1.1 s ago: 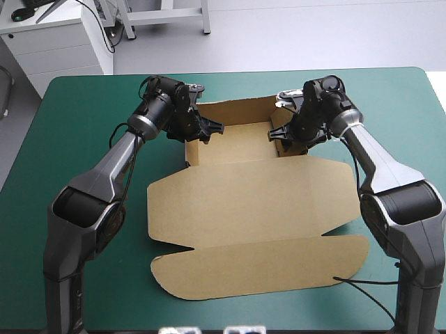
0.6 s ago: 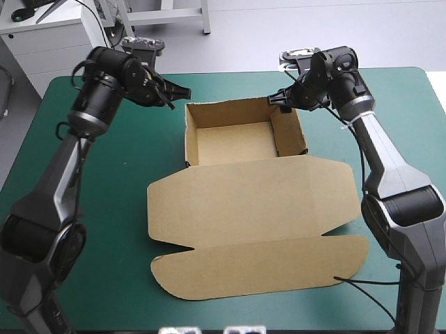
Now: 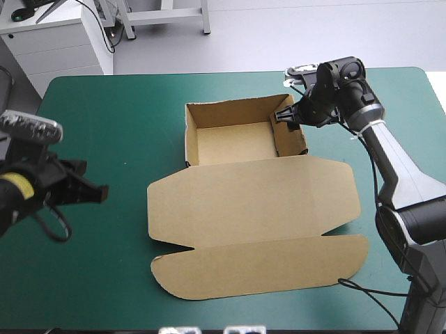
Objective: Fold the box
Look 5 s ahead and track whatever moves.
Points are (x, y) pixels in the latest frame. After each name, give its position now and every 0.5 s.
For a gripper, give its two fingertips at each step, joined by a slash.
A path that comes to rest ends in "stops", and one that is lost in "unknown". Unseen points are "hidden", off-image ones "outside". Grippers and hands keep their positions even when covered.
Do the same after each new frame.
open brown cardboard box: (254, 202) (254, 202) (252, 201) (260, 161) (338, 154) (368, 162) (367, 179) stops
left gripper: (86, 161)/(102, 192) (82, 234)/(96, 278) (96, 250)/(111, 291) (96, 248)/(111, 289) (96, 250)/(111, 291) (96, 251)/(111, 292) (96, 251)/(111, 292) (97, 252)/(111, 292) (100, 253)/(113, 293) (103, 249)/(116, 291) (102, 248)/(115, 291)
right gripper: (293, 130)/(320, 127) (288, 146)/(312, 143) (294, 151)/(299, 150) (308, 120)/(313, 119) (401, 122)/(406, 123) (432, 128)/(443, 131) (424, 136)/(445, 142) (393, 117)/(422, 124) (351, 194)/(362, 162) (359, 270)/(373, 223) (367, 291)/(386, 244)

